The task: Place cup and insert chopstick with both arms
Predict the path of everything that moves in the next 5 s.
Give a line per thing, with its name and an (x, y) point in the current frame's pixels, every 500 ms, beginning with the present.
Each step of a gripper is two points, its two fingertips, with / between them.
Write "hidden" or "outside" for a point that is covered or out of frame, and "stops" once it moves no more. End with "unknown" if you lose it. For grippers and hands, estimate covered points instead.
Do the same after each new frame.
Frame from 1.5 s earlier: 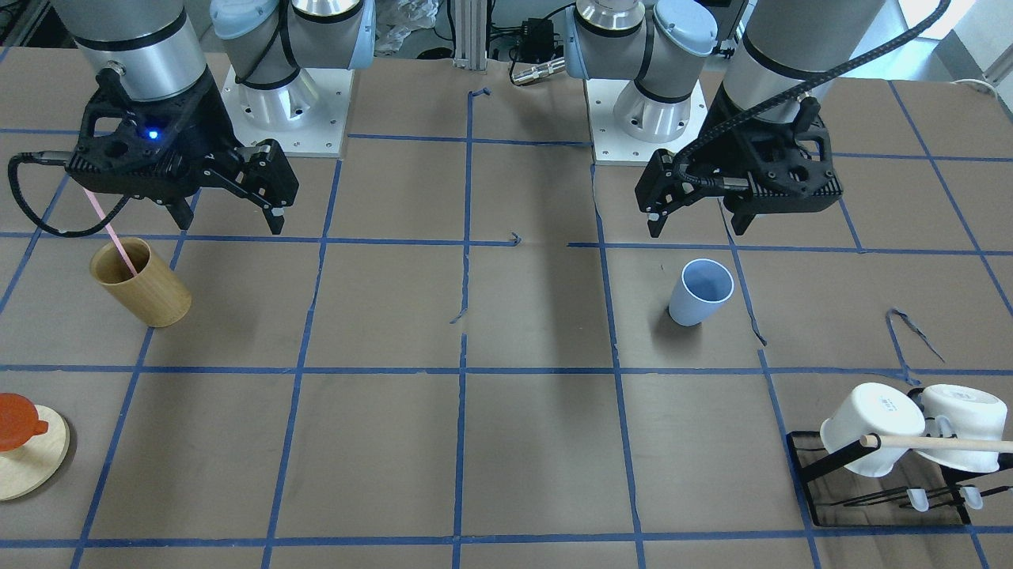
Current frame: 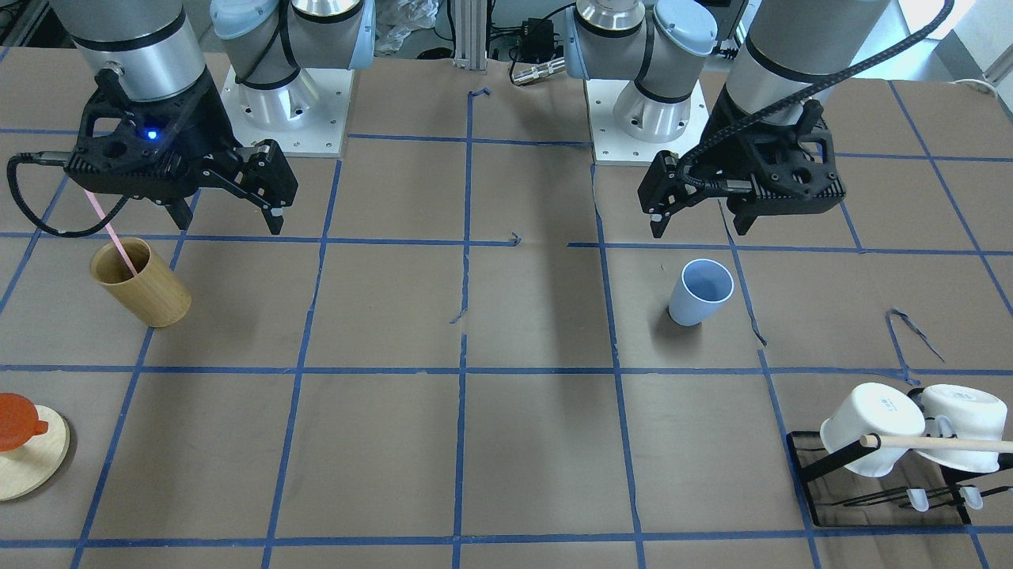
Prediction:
light blue cup: (700, 292) (700, 292) (700, 292) (700, 292) (700, 292) (700, 292) (700, 292) (700, 292) (700, 292) (685, 293) (653, 295)
robot's left gripper: (734, 229)/(659, 232) (747, 230)/(672, 236) (753, 232)/(679, 238) (767, 218)/(695, 226) (743, 221)/(676, 227) (716, 241)/(658, 246) (718, 257)/(661, 259) (712, 281)/(656, 280) (703, 283)/(657, 280) (685, 282)/(681, 282) (690, 289)/(687, 289)
robot's right gripper: (275, 228)/(191, 223) (257, 229)/(172, 222) (221, 232)/(134, 224) (209, 233)/(123, 227) (196, 234)/(110, 227) (193, 233)/(109, 226) (181, 231)/(102, 221) (164, 234)/(89, 222) (128, 230)/(55, 222) (133, 212)/(59, 214) (126, 205)/(55, 208)

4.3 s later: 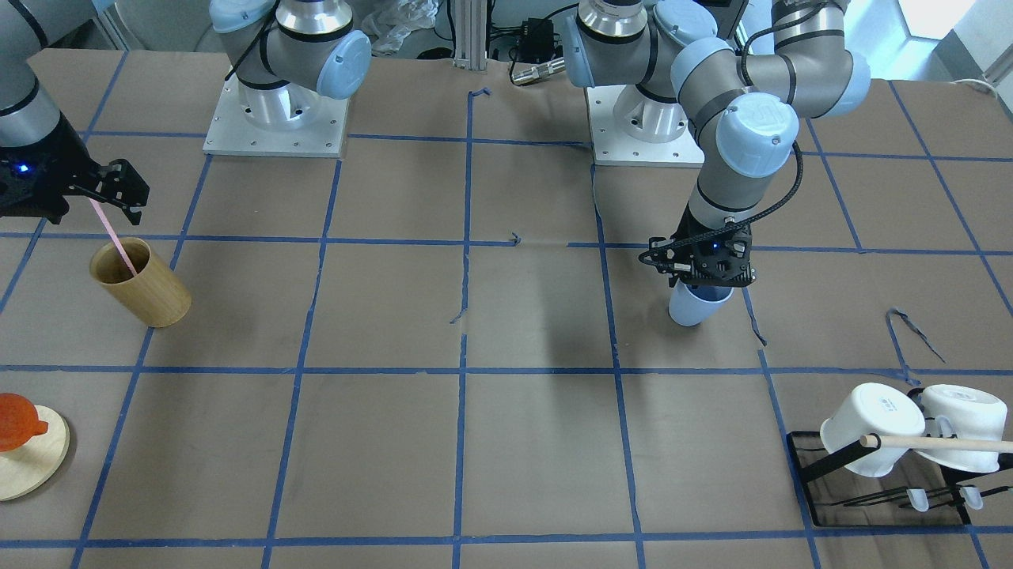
light blue cup: (700, 292) (667, 294) (634, 297) (601, 299) (529, 332) (502, 343) (485, 350) (467, 357) stops
pink chopstick: (122, 251) (122, 251) (122, 251) (122, 251) (108, 255) (104, 247) (101, 236) (99, 225) (145, 227) (227, 255) (323, 296)
bamboo holder cup: (141, 283) (141, 283) (141, 283) (141, 283) (129, 288) (125, 292) (124, 296) stops
robot's left gripper: (695, 283)/(670, 282) (687, 283)/(684, 283) (674, 292)/(672, 292) (584, 288)/(582, 289) (504, 321)/(501, 321) (457, 348)/(455, 349) (455, 353)/(453, 354) (467, 344)/(429, 358) (570, 355)/(503, 372) (711, 308)/(642, 327) (748, 273)/(677, 290)
robot's right gripper: (133, 219)/(60, 217) (124, 206)/(50, 209) (127, 207)/(62, 210) (125, 208)/(73, 210) (98, 206)/(86, 207) (81, 197)/(74, 197) (52, 178)/(45, 178) (82, 163)/(74, 162) (116, 151)/(108, 150) (212, 187)/(204, 186) (345, 237)/(337, 236)

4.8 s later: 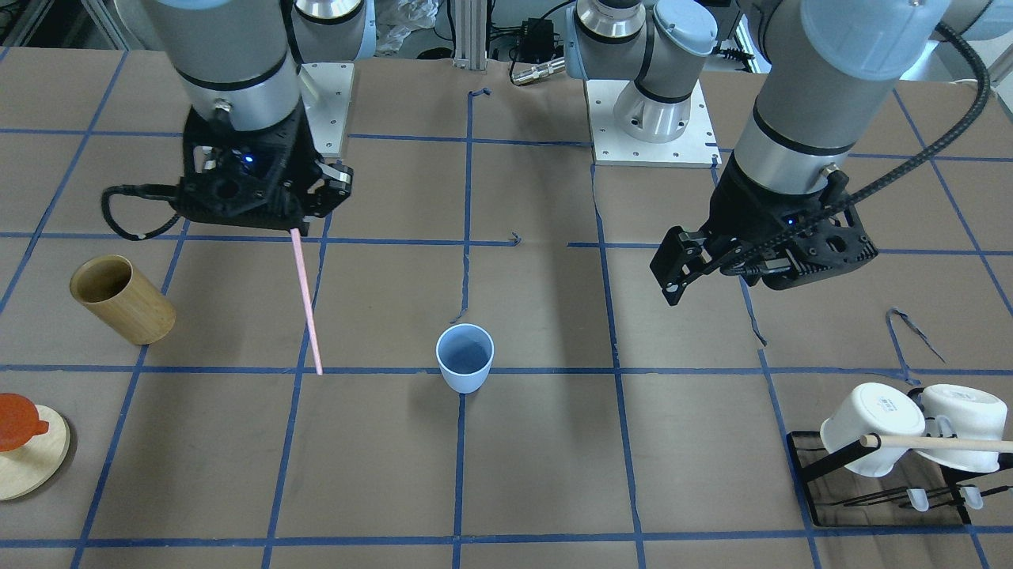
pink chopstick: (306, 296) (359, 298) (413, 300) (456, 303) (462, 308) (467, 312) stops
robot's left gripper: (743, 280)/(672, 299) (758, 263)/(685, 277) (756, 215)/(683, 226) (756, 207)/(684, 217) stops
robot's right gripper: (301, 226)/(293, 225) (415, 238)/(408, 237) (453, 233)/(446, 232) (460, 240)/(454, 239) (474, 234)/(468, 233) (479, 252)/(470, 251) (483, 262)/(463, 260) (429, 269)/(384, 266) (332, 282)/(241, 273) (282, 283)/(189, 271) (257, 269)/(168, 255)

